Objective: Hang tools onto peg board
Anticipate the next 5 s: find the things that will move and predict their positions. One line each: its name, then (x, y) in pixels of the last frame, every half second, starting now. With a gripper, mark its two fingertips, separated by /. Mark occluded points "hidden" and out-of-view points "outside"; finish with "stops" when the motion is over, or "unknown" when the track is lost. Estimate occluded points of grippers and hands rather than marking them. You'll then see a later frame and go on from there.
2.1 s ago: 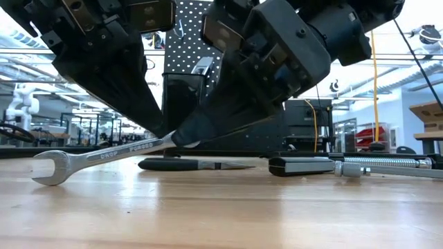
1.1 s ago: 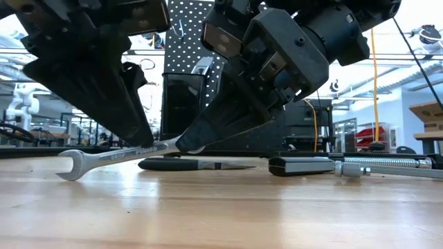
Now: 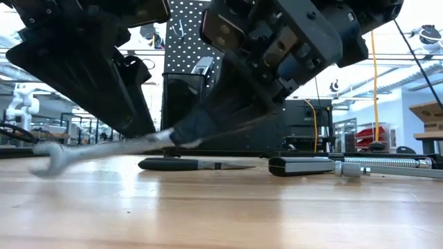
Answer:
silver combination wrench: (114, 149) (105, 129) (107, 122) (110, 125) (114, 102) (127, 8) (139, 15) (152, 31) (165, 37) (179, 36) (180, 42)
robot's left gripper: (151, 135)/(135, 132) (151, 136)/(134, 133) (148, 135)/(145, 135) (147, 136)/(146, 136) (141, 119)/(141, 119) outside (150, 22)/(150, 22) (153, 26)/(153, 25) (169, 29)/(170, 29) (186, 22)/(187, 22) (187, 33)/(187, 33)
robot's right gripper: (173, 136)/(173, 137) (164, 118)/(164, 119) (167, 115)/(168, 116) (167, 113)/(169, 120) (229, 67)/(225, 79) (255, 93)/(254, 95) (251, 93)/(250, 95) (246, 97)/(245, 97) (238, 92)/(238, 93) stops

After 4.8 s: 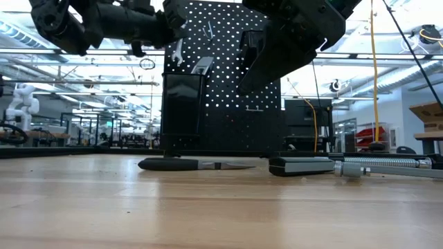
robot's left gripper: (187, 33)/(187, 32) (184, 39)/(187, 36) (183, 38)/(190, 33) (188, 14)/(193, 7) (166, 58)/(165, 52) (161, 74)/(161, 70) (157, 86)/(155, 83) (159, 111)/(155, 110) (157, 111)/(151, 109) stops
robot's right gripper: (238, 92)/(237, 92) (238, 92)/(237, 92) (238, 92)/(237, 92) (247, 95)/(245, 98) (251, 100)/(248, 103) (215, 90)/(217, 93) (200, 133)/(203, 130) (190, 119)/(195, 116) (205, 147)/(204, 138) (202, 167)/(206, 161) (213, 187)/(214, 186)

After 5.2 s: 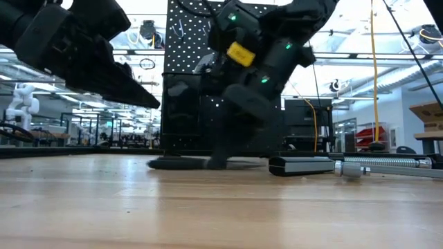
black-handled needle-nose pliers: (204, 164) (209, 100) (214, 36) (221, 5) (225, 1) (225, 1) (219, 3) (212, 5) (194, 6) (177, 10) (174, 22)
robot's left gripper: (158, 105)/(150, 101) (156, 70)/(151, 55) (161, 46)/(160, 26) outside outside outside outside outside outside outside (174, 2)/(175, 1)
robot's right gripper: (214, 168)/(214, 167) (227, 112)/(228, 110) (222, 50)/(225, 48) outside outside outside outside outside outside outside outside

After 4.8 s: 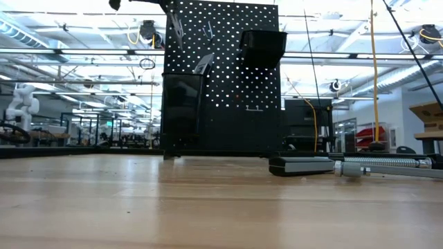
black-handled needle-nose pliers: (171, 14) (179, 35) (182, 51) (181, 58) (179, 73) (179, 73) (179, 73) (184, 78) stops
robot's left gripper: (170, 2)/(171, 0) (179, 25)/(180, 24) (183, 37)/(184, 37) (182, 38)/(186, 36) (180, 39)/(187, 35) (170, 20)/(176, 14) (150, 44)/(153, 43) (163, 60)/(163, 60) (171, 60)/(171, 60) (171, 21)/(171, 21) outside

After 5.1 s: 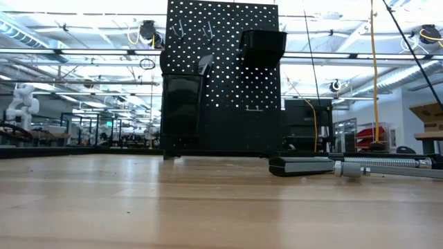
black C-clamp with silver screw: (377, 163) (377, 163) (377, 163) (377, 163) (377, 163) (377, 163) (377, 163) (376, 163) (366, 132) (355, 75) (299, 83)
robot's left gripper: outside (126, 26)/(126, 26) (137, 46)/(137, 46) (142, 47)/(139, 43) (169, 12)/outside (172, 19)/outside (166, 16)/outside (166, 20)/outside (166, 22)/outside (165, 28)/(149, 5) (166, 28)/(151, 6)
robot's right gripper: outside outside (351, 52)/(365, 55) (372, 116)/(379, 111) (378, 147)/(381, 147) (378, 165)/(375, 160) (382, 176)/(379, 172) (379, 172)/(377, 168) (367, 136)/(365, 133) (348, 82)/(346, 81) (322, 87)/(322, 88)

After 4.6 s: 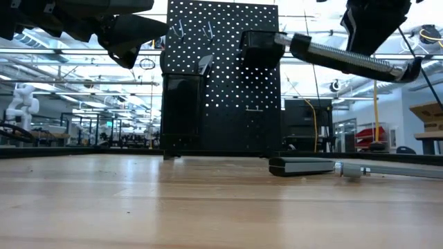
black C-clamp with silver screw: (352, 59) (281, 92) (209, 125) (193, 154) (187, 162) stops
robot's left gripper: (165, 28)/(149, 5) (163, 32)/(148, 12) (129, 33)/(110, 13) (126, 32)/(106, 12) (126, 31)/(108, 10) (127, 29)/(108, 7) stops
robot's right gripper: (346, 74)/(345, 74) (298, 105)/(299, 106) (211, 124)/(216, 124) (209, 156)/(214, 154) (235, 125)/(244, 123) (345, 0)/(334, 21) outside outside outside outside outside

